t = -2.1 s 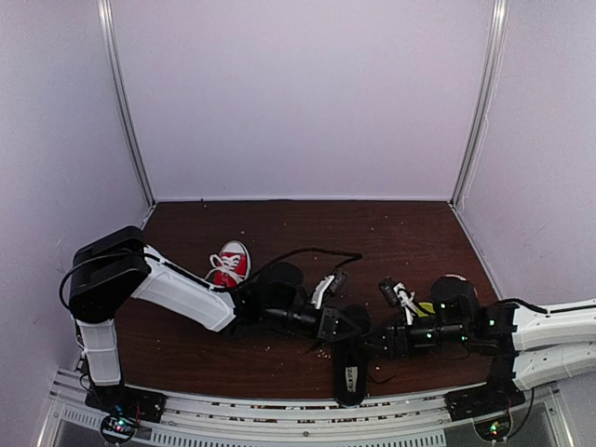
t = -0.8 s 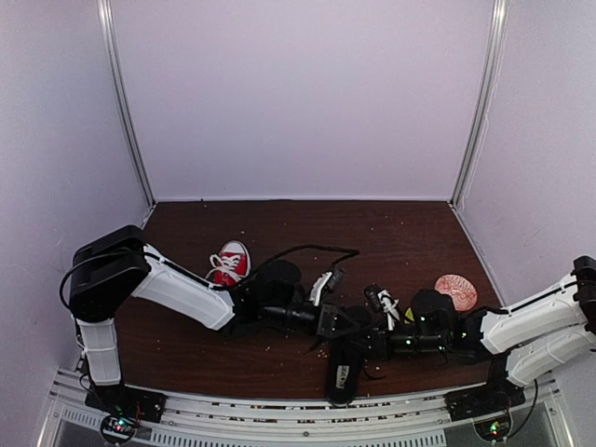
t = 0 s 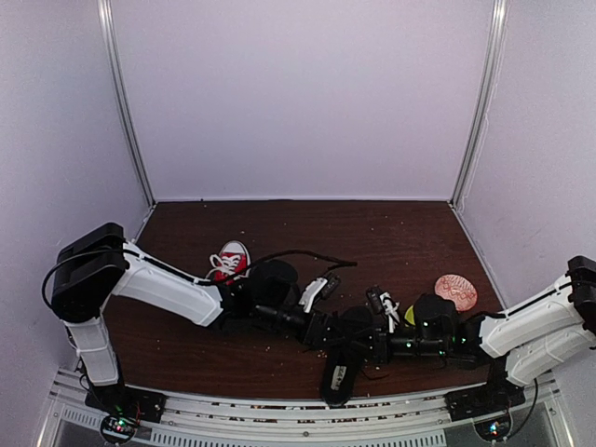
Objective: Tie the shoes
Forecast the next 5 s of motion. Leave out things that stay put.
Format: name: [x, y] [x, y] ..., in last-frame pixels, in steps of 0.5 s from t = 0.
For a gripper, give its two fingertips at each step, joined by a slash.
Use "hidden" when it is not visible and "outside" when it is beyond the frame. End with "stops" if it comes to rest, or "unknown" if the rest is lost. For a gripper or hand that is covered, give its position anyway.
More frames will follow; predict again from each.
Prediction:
left gripper: [343, 344]/[348, 333] [341, 348]/[348, 336] [340, 346]/[345, 338] [342, 340]/[344, 335] [344, 335]/[346, 332] [345, 335]/[346, 332] [344, 335]/[346, 332] [344, 335]/[346, 332] [343, 335]/[345, 332] [337, 338]/[339, 332] [329, 339]/[332, 328]
right gripper: [346, 345]/[346, 340] [346, 345]/[346, 340] [348, 345]/[348, 340] [355, 338]/[356, 332] [361, 331]/[362, 324] [356, 338]/[355, 331] [350, 339]/[349, 331] [348, 340]/[347, 333] [346, 340]/[345, 335] [347, 341]/[346, 336] [351, 341]/[350, 337]

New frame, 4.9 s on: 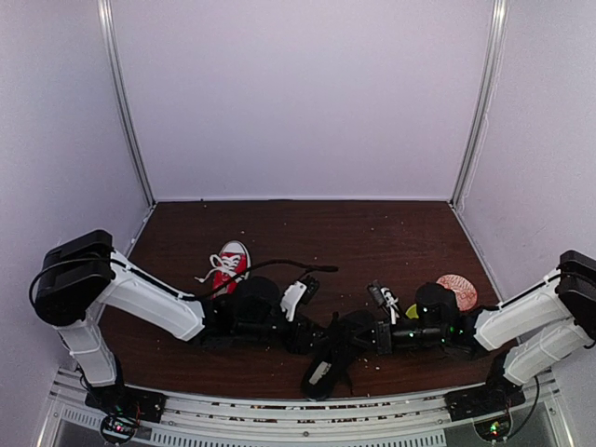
left gripper: [326, 343]/[329, 332] [341, 324]/[346, 311] [351, 329]/[355, 318] [348, 327]/[350, 322] [344, 328]/[345, 324] [341, 329]/[342, 325] [335, 327]/[336, 323] [340, 326]/[343, 320] [344, 329]/[349, 319] [343, 335]/[347, 327] [331, 329]/[332, 325]
right gripper: [351, 341]/[350, 336] [352, 344]/[351, 339] [352, 345]/[351, 340] [357, 345]/[356, 340] [368, 347]/[367, 343] [372, 343]/[371, 339] [393, 352]/[390, 348] [399, 355]/[397, 352] stops

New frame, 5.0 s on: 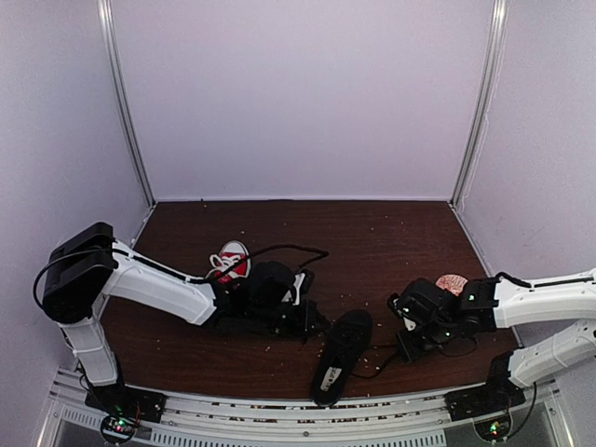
black lace-up shoe: [342, 357] [342, 358] [342, 358] [340, 356] [320, 337] [315, 332] [316, 335] stops
left gripper: [330, 328]/[331, 325] [308, 337]/[309, 333] [291, 337]/[292, 333] [315, 343]/[316, 339] [313, 323]/[314, 319] [305, 320]/[307, 315] [298, 328]/[301, 321] [294, 336]/[298, 327] [294, 341]/[303, 335] [296, 340]/[302, 336] [305, 331]/[308, 328]
right gripper: [400, 358]/[398, 354] [402, 364]/[399, 359] [400, 366]/[397, 361] [365, 356]/[363, 353] [338, 347]/[336, 343] [333, 340]/[332, 336] [343, 335]/[341, 331] [351, 330]/[349, 326] [353, 331]/[351, 328] [354, 330]/[352, 326] [342, 312]/[340, 308]

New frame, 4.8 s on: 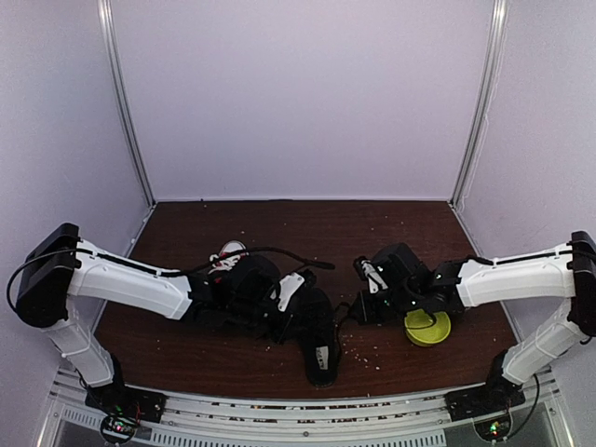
black lace-up shoe: [318, 337] [318, 337] [318, 337] [318, 337] [318, 337] [318, 337] [318, 337] [318, 337] [318, 337] [314, 336] [303, 333]
left gripper: [300, 335]/[304, 332] [312, 326]/[314, 323] [322, 320]/[323, 317] [327, 318]/[328, 315] [326, 317]/[327, 312] [319, 311]/[321, 302] [309, 309]/[311, 298] [309, 313]/[311, 304] [313, 313]/[314, 307] [290, 307]/[291, 303] [270, 310]/[270, 306]
right gripper: [349, 316]/[347, 312] [333, 307]/[332, 303] [333, 316]/[332, 311] [329, 333]/[328, 326] [320, 336]/[319, 329] [323, 333]/[322, 328] [328, 332]/[327, 328] [329, 332]/[328, 328] [329, 332]/[328, 328] [330, 328]/[329, 325] [327, 327]/[326, 323]

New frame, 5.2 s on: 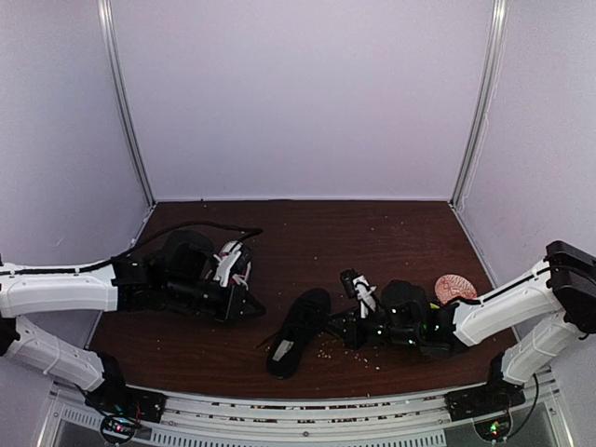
left gripper: [264, 313]/[265, 309] [302, 310]/[308, 303] [312, 313]/[320, 305] [305, 314]/[310, 308] [276, 309]/[277, 305] [252, 340]/[254, 335] [262, 337]/[268, 328] [268, 348]/[273, 339] [265, 347]/[271, 339] [270, 348]/[274, 344] [300, 347]/[305, 339]

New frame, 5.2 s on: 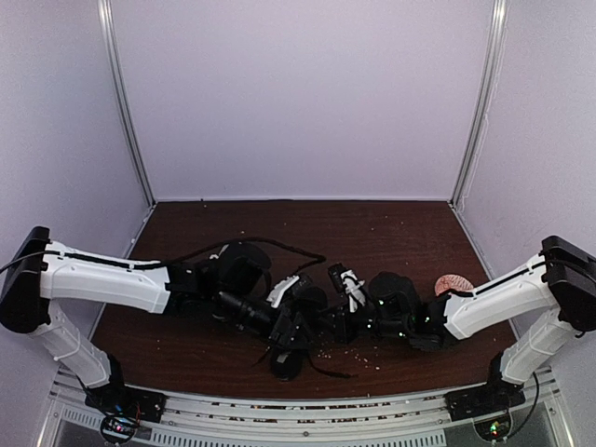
left gripper: [310, 346]/[316, 338] [286, 337]/[289, 329] [279, 343]/[282, 337] [270, 346]/[273, 340] [271, 340]/[275, 332] [294, 316]/[297, 306] [304, 315]/[307, 305] [306, 315]/[309, 306] [306, 313]/[308, 308] [304, 315]/[305, 311] [301, 318]/[302, 314]
right gripper: [316, 320]/[315, 317] [313, 321]/[312, 317] [312, 319]/[311, 315] [305, 323]/[304, 319] [299, 327]/[298, 323] [299, 327]/[298, 323] [299, 327]/[298, 323] [299, 327]/[298, 323] [299, 327]/[298, 323] [307, 337]/[306, 332] [315, 345]/[314, 341]

